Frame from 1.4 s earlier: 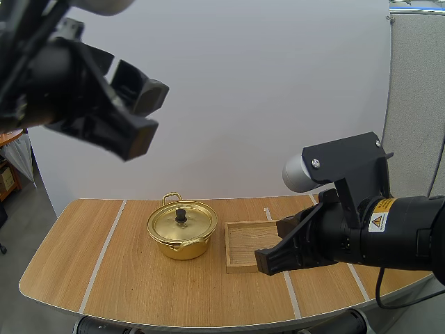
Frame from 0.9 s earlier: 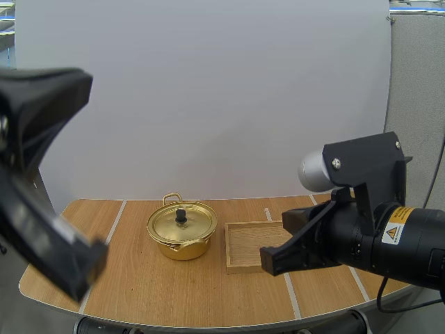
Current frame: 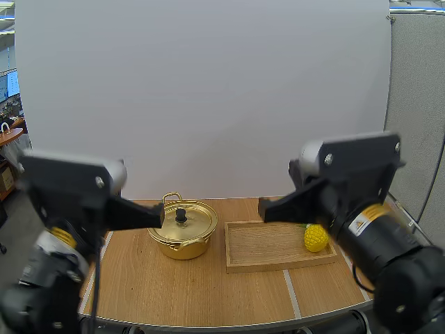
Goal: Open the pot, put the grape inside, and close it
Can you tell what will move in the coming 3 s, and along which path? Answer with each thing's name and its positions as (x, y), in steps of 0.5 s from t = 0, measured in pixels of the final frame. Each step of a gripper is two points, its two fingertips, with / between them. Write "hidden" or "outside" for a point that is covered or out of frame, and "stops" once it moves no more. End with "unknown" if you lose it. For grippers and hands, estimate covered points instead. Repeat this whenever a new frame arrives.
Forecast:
robot's left gripper: (120, 169)/(120, 169) (119, 201)/(119, 201) (122, 206)/(122, 206) (137, 237)/(137, 237) (142, 244)/(142, 244) stops
robot's right gripper: (293, 171)/(293, 171) (293, 220)/(293, 220) (296, 226)/(296, 226) (294, 246)/(294, 246) (297, 254)/(297, 254) stops

